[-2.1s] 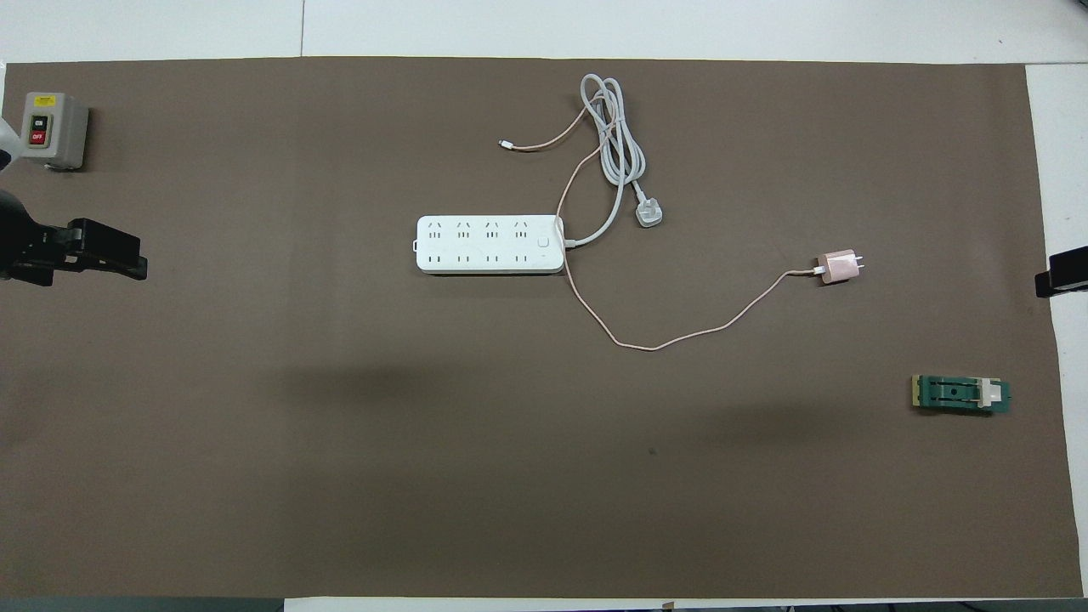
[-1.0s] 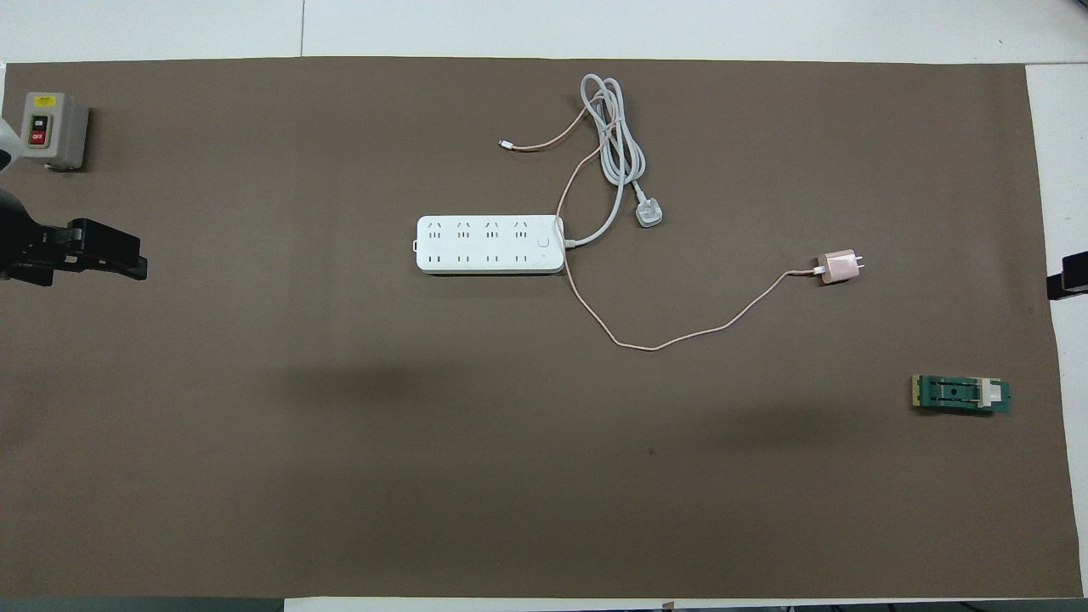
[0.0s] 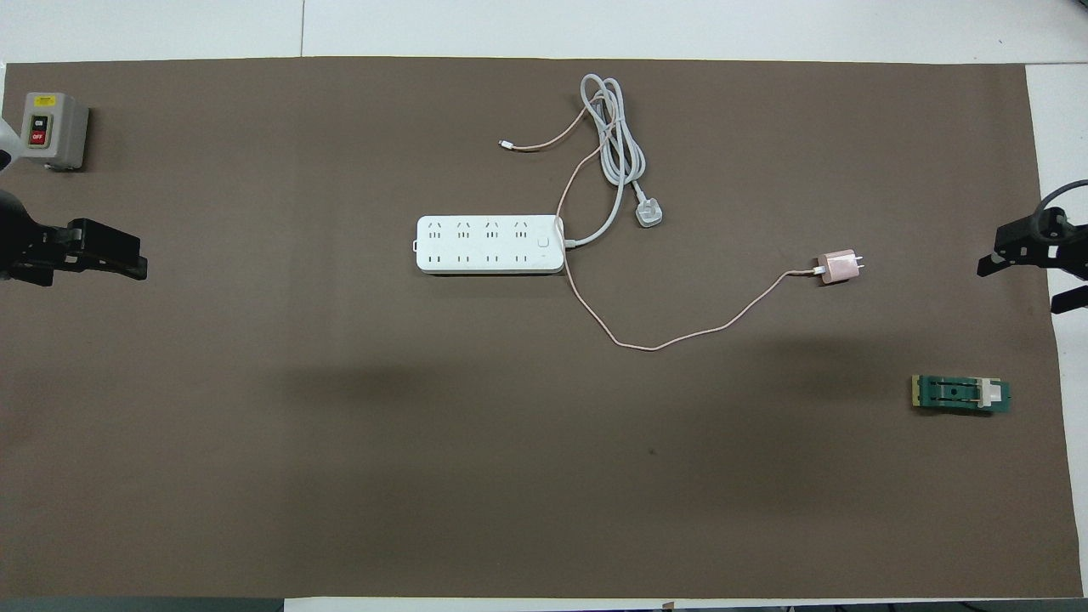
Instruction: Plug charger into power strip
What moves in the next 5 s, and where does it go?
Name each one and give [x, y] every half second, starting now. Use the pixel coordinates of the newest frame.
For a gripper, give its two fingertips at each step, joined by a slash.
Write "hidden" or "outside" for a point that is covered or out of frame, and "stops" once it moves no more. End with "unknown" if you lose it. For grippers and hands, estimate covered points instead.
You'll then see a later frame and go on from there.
robot's left gripper: [136, 269]/[47, 275] [140, 234]/[52, 240] [161, 213]/[78, 219] [166, 217]/[83, 223] [213, 237]/[148, 249] [274, 243]/[230, 262] [346, 237]/[331, 259] [390, 244]/[392, 265] [433, 252]/[441, 272] [454, 243]/[464, 264] [443, 234]/[453, 256]
robot's right gripper: [1057, 302]/[987, 267] [992, 299]/[941, 251] [944, 292]/[907, 237] [903, 286]/[876, 229] [885, 293]/[861, 236] [871, 286]/[850, 230] [867, 289]/[846, 234] [856, 300]/[835, 245] [852, 301]/[833, 250] [843, 288]/[833, 260] [842, 286]/[832, 259]

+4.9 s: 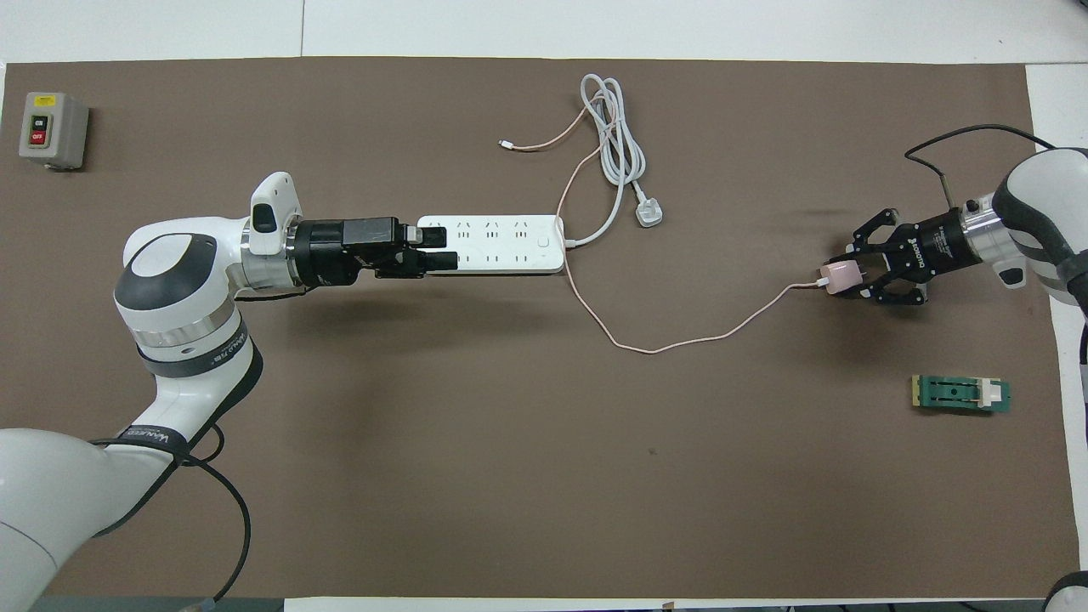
pink charger with cable: [841, 275] [833, 267] [813, 253] [771, 239] [710, 222] [641, 210] [579, 215] [527, 224] [517, 223] stops
robot's left gripper: [443, 235]/[453, 257] [443, 233]/[452, 255] [446, 232]/[455, 254] [447, 230]/[457, 252] [449, 230]/[458, 252] [449, 229]/[459, 251] [450, 228]/[459, 249] [479, 228]/[486, 249] [487, 223]/[491, 243] [496, 210]/[498, 231] [498, 205]/[500, 226]
robot's right gripper: [843, 288]/[833, 260] [837, 279]/[827, 251] [809, 266]/[799, 237] [770, 250]/[762, 219] [711, 239]/[703, 207] [641, 227]/[637, 192] [566, 235]/[564, 199] [522, 243]/[521, 206] [517, 242]/[516, 206] stops

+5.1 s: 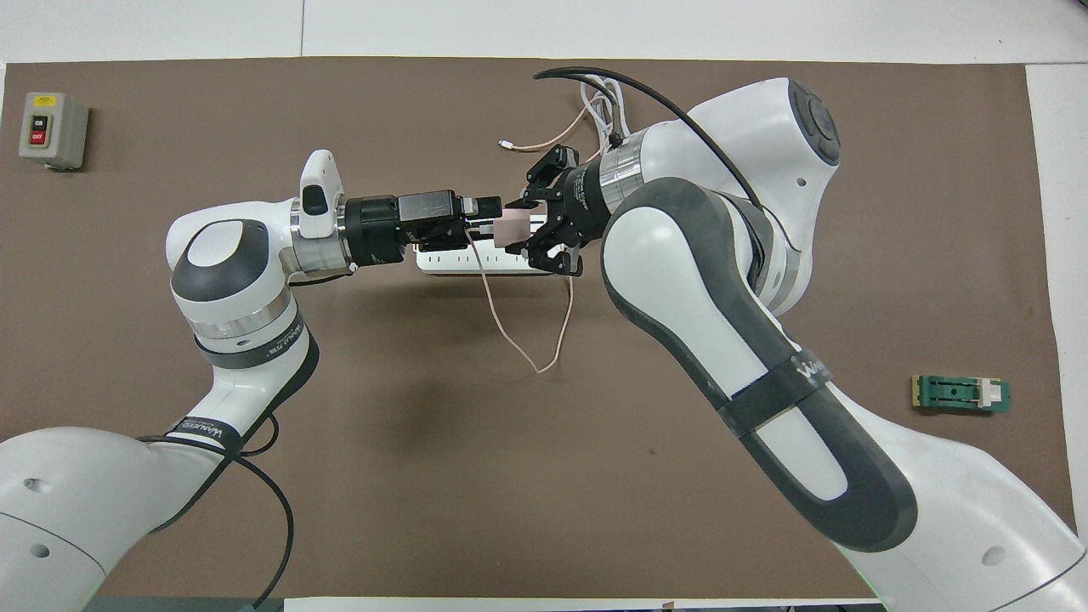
pink charger with cable: [512, 226] [510, 226] [510, 224] [510, 224] [510, 224] [492, 212] [418, 204] [330, 239] [272, 268] [245, 271] [232, 264]
robot's left gripper: [500, 206]/[501, 227] [509, 211]/[509, 229] [515, 215]/[514, 223] [515, 215]/[515, 223] [517, 216]/[516, 223] [484, 196]/[485, 205] [431, 183]/[426, 194] [335, 230]/[319, 239] [292, 266]/[270, 273] [260, 257]/[234, 262] [249, 256]/[222, 262]
robot's right gripper: [512, 246]/[511, 210] [509, 245]/[508, 209] [508, 244]/[508, 207] [509, 246]/[508, 205] [515, 260]/[514, 187] [546, 242]/[547, 167] [644, 225]/[638, 147] [758, 227]/[723, 158] [900, 221]/[833, 185] [1024, 230]/[939, 219] outside/[994, 270]

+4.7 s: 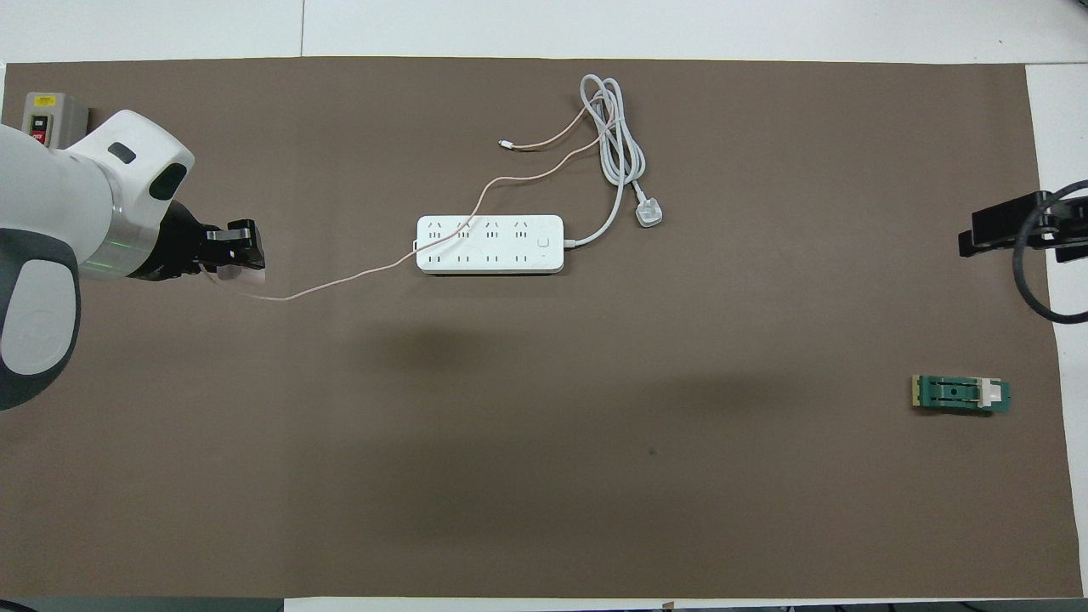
pink charger with cable: [241, 269] [225, 260] [197, 249] [258, 229] [231, 165] [228, 130] [298, 162] [335, 187] hidden hidden hidden
robot's left gripper: [257, 259]/[231, 264] [241, 248]/[214, 254] [205, 232]/[186, 252] [261, 215]/[257, 242] [248, 156]/[250, 184] [200, 98]/[205, 127] [296, 159]/[297, 184] [388, 219]/[390, 243] [404, 249]/[406, 271] [406, 249]/[407, 271] [423, 238]/[423, 260]
robot's right gripper: [1057, 247]/[966, 241] outside/[1003, 276] outside/[1023, 279] stops

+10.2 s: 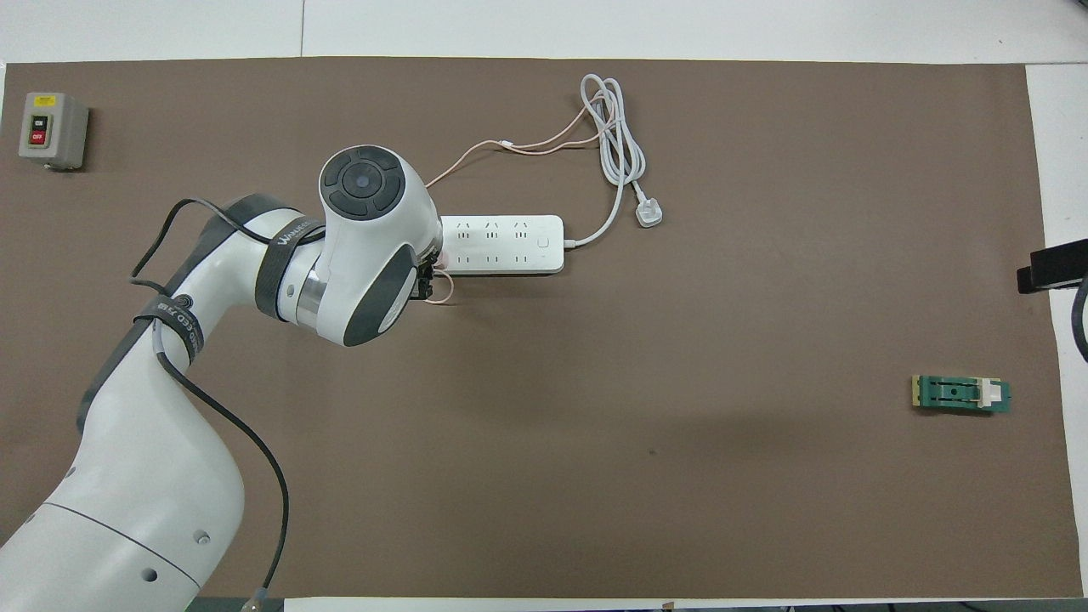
robot's left gripper: [428, 249]/[427, 270] [428, 249]/[427, 270] [425, 241]/[420, 286] [405, 215]/[397, 280] [361, 185]/[336, 256] [238, 202]/[172, 264] [107, 259]/[8, 292] [57, 290]/outside [81, 294]/outside [113, 306]/[14, 321] [125, 305]/[31, 318]

